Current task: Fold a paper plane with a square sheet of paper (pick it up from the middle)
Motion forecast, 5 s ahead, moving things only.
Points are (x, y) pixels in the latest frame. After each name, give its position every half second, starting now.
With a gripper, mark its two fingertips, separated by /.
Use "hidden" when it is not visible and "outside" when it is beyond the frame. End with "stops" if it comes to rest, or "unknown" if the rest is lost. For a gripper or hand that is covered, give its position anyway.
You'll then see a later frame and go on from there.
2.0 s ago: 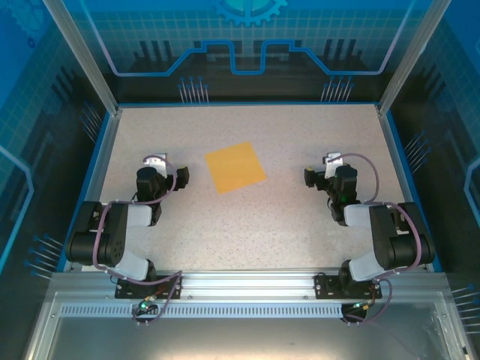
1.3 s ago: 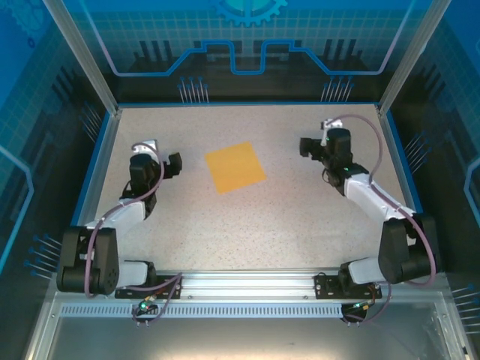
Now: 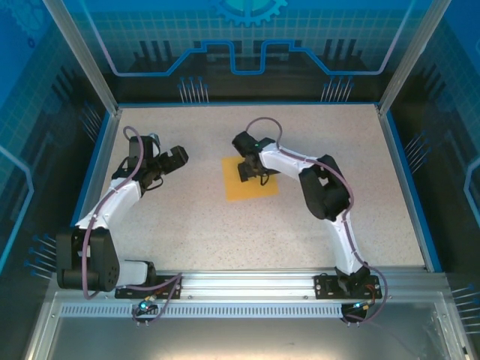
orange paper sheet: (250, 176) (267, 190) (274, 195) (274, 195) (274, 195) (273, 195) (263, 193) (243, 188) (251, 195) stops
robot's left gripper: (161, 166)/(183, 155) (163, 168)/(184, 157) (166, 168)/(186, 156) (166, 168)/(186, 156) (167, 169)/(187, 157) (168, 169)/(187, 157) (176, 171)/(194, 158) (207, 182)/(218, 172) (232, 190)/(239, 186) (245, 194)/(246, 193) (246, 197)/(246, 197)
robot's right gripper: (249, 176)/(272, 170) (278, 196)/(303, 191) (264, 190)/(289, 191) (262, 193)/(287, 194) (264, 194)/(283, 194) (265, 193)/(282, 194) (257, 190)/(264, 191) (246, 185)/(250, 186) (254, 191)/(258, 193) (255, 194)/(259, 196) (256, 195)/(263, 198)

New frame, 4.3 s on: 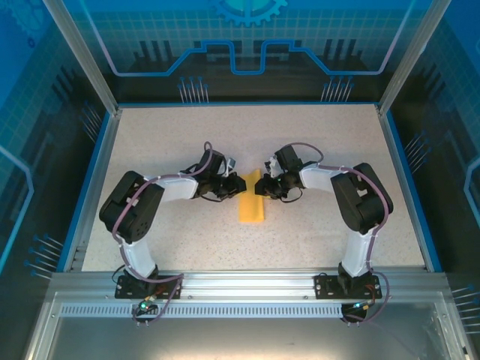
robot's left gripper: (244, 191)/(247, 190) (245, 197)/(246, 197) (246, 197)/(246, 197) (245, 197)/(246, 197) (243, 186)/(249, 183) (224, 182)/(233, 177) (223, 183)/(232, 178) (224, 184)/(233, 178) (228, 185)/(237, 180) (231, 189)/(240, 184) (237, 189)/(245, 185)

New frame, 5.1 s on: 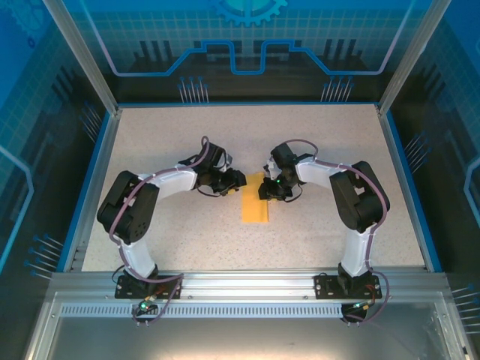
robot's left gripper: (238, 190)/(245, 185) (243, 192)/(249, 189) (245, 193)/(250, 190) (244, 196)/(249, 194) stops
robot's right gripper: (261, 199)/(267, 200) (262, 199)/(267, 200) (262, 199)/(267, 200) (262, 199)/(267, 200) (261, 197)/(269, 198) (254, 187)/(257, 187) (261, 198)/(264, 199) (257, 200)/(260, 201) (259, 207)/(262, 207) (263, 214)/(265, 215) (264, 219)/(267, 220)

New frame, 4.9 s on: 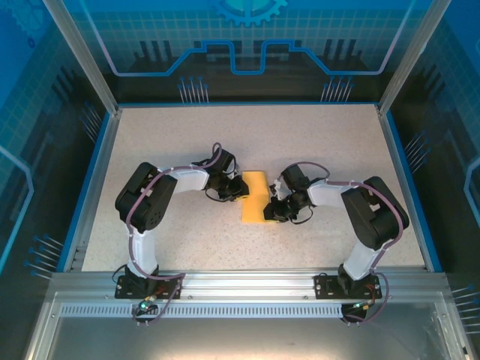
robot's left gripper: (244, 198)/(247, 197) (244, 198)/(247, 197) (244, 198)/(247, 196) (244, 198)/(247, 197) (244, 198)/(247, 197) (244, 198)/(247, 197) (245, 198)/(247, 197) (245, 198)/(248, 196) (244, 191)/(248, 189) (253, 176)/(256, 175) (256, 179)/(258, 178)
robot's right gripper: (264, 220)/(266, 220) (265, 216)/(267, 217) (255, 188)/(258, 189) (259, 189)/(262, 190) (259, 180)/(261, 181) (259, 175)/(262, 176) (263, 171)/(265, 172) (262, 194)/(264, 195) (255, 195)/(257, 195) stops

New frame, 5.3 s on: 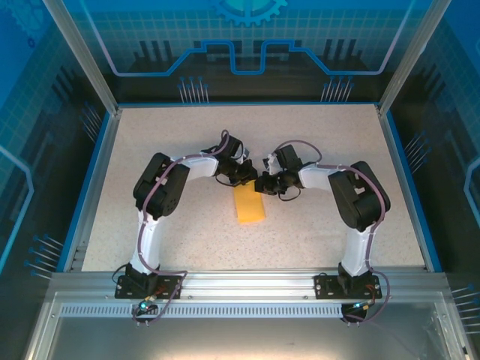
robot's left gripper: (256, 181)/(257, 180) (256, 181)/(256, 181) (256, 181)/(256, 181) (256, 181)/(256, 181) (256, 181)/(258, 180) (259, 187)/(261, 186) (256, 187)/(258, 186) (255, 179)/(257, 178) (255, 176)/(257, 175) (253, 173)/(255, 172) (257, 172)/(260, 171)
robot's right gripper: (254, 190)/(256, 190) (255, 196)/(257, 197) (262, 222)/(264, 222) (254, 193)/(255, 193) (255, 201)/(256, 201) (255, 201)/(256, 201) (255, 201)/(256, 202) (255, 203)/(256, 203) (258, 209)/(259, 210) (260, 217)/(261, 217) (258, 216)/(259, 216)

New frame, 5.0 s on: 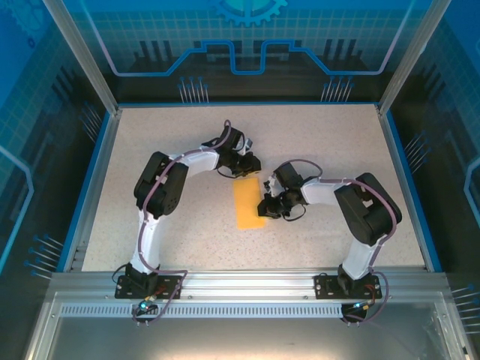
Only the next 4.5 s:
robot's left gripper: (257, 172)/(260, 171) (258, 179)/(260, 178) (256, 180)/(258, 179) (256, 180)/(258, 179) (245, 155)/(254, 151) (209, 181)/(222, 173) (218, 200)/(231, 192) (229, 214)/(242, 207) (223, 214)/(237, 206) (219, 214)/(232, 206)
robot's right gripper: (258, 216)/(259, 216) (258, 216)/(259, 216) (258, 217)/(259, 217) (266, 229)/(267, 230) (262, 193)/(271, 193) (243, 187)/(253, 185) (246, 183)/(257, 184) (247, 181)/(257, 184) (239, 180)/(249, 177) (242, 186)/(254, 182)

